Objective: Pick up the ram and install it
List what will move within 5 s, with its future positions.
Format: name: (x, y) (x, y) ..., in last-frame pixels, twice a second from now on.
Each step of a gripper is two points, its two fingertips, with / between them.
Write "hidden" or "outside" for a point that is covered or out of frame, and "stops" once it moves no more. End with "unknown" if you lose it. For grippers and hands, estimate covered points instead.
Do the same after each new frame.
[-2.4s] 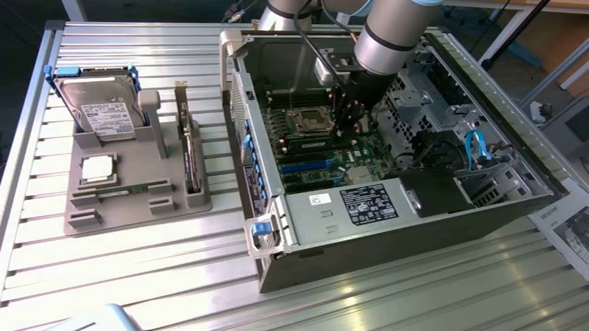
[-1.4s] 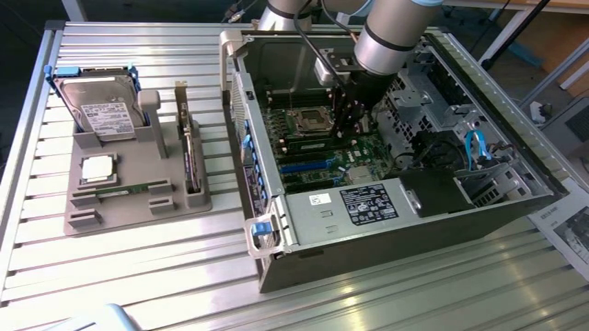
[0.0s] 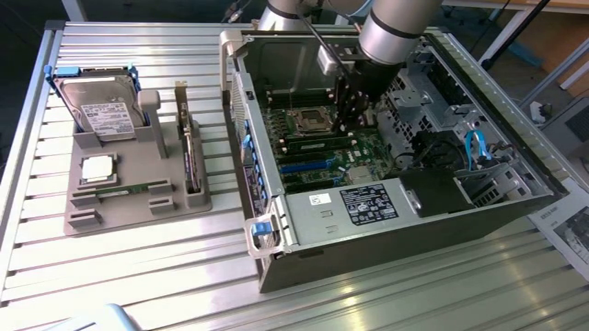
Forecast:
gripper: (332, 174)/(332, 178) (334, 165)/(334, 169) (335, 157)/(336, 161) (337, 152)/(337, 155) (338, 147)/(338, 151) stops

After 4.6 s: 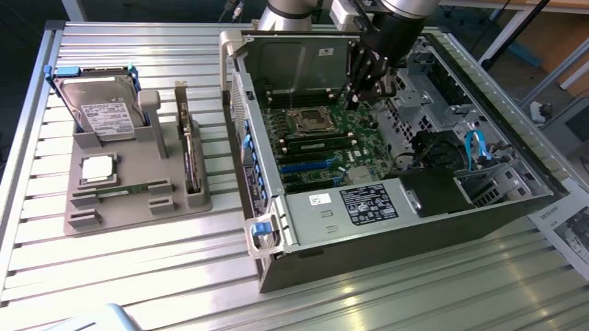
gripper: (338, 147)/(338, 147) (338, 147)/(338, 147) (338, 147)/(338, 147) (342, 147)/(342, 147) (352, 148)/(352, 148) stops

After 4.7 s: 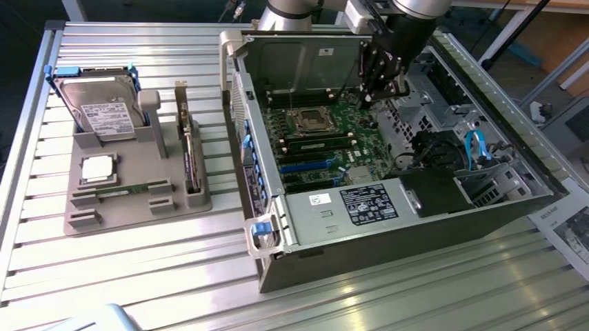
gripper: (353, 148)/(353, 148) (353, 150)/(353, 150) (352, 153)/(352, 153) (351, 158)/(351, 158) (350, 162)/(350, 162) (349, 167)/(349, 167) (348, 172)/(348, 172) (347, 176)/(347, 176) (346, 180)/(346, 180) stops

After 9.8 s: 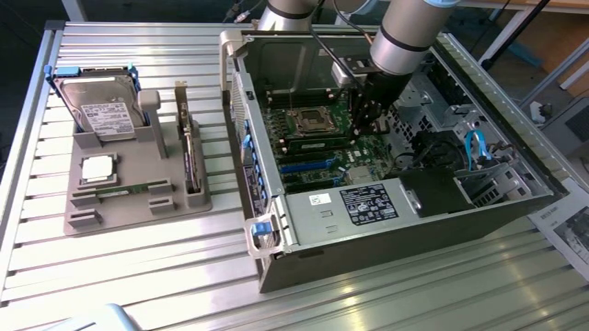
gripper: (350, 185)/(350, 185) (350, 184)/(350, 184) (349, 183)/(349, 183) (349, 180)/(349, 180) (348, 178)/(348, 178) (348, 178)/(348, 178) (348, 178)/(348, 178) (345, 178)/(345, 178) (333, 177)/(333, 177) (322, 176)/(322, 176) (314, 176)/(314, 176)

